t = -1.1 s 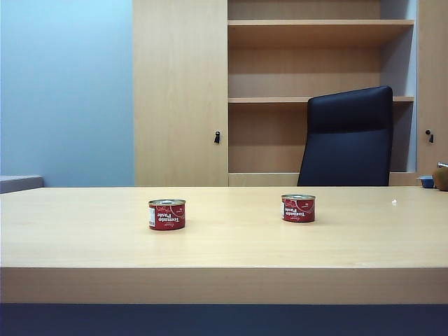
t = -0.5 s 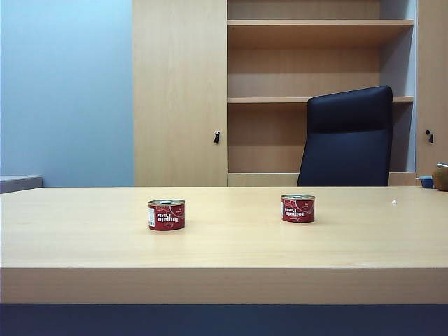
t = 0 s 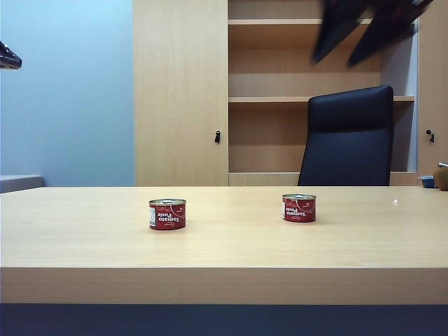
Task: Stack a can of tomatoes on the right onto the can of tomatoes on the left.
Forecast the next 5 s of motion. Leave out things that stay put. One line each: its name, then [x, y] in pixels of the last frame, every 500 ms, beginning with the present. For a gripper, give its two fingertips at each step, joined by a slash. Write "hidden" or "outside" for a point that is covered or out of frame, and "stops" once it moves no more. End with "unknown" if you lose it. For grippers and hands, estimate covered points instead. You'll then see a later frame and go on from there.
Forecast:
red tomato paste can: [298, 209] [298, 209] [298, 209] [296, 209] [292, 208] [287, 204] [271, 193] [200, 167] [174, 171] [169, 188] [170, 190]
robot's right gripper: [316, 59]/[353, 61] [281, 181]/[318, 176] [275, 204]/[312, 199] [285, 207]/[313, 203] [275, 190]/[310, 176] [272, 216]/[306, 203] [259, 199]/[282, 191] [171, 165]/[197, 158] [158, 175]/[185, 169] [142, 192]/[182, 184] [147, 175]/[190, 166]

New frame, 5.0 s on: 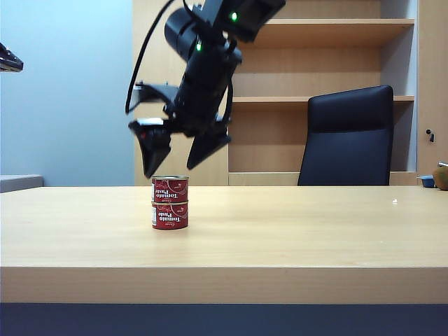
robot's left gripper: [22, 67]/[22, 67] [10, 66]/[10, 66] outside outside outside outside outside outside stops
robot's right gripper: [147, 176]/[190, 166] [186, 39]/[189, 39] outside outside outside outside outside outside outside outside outside

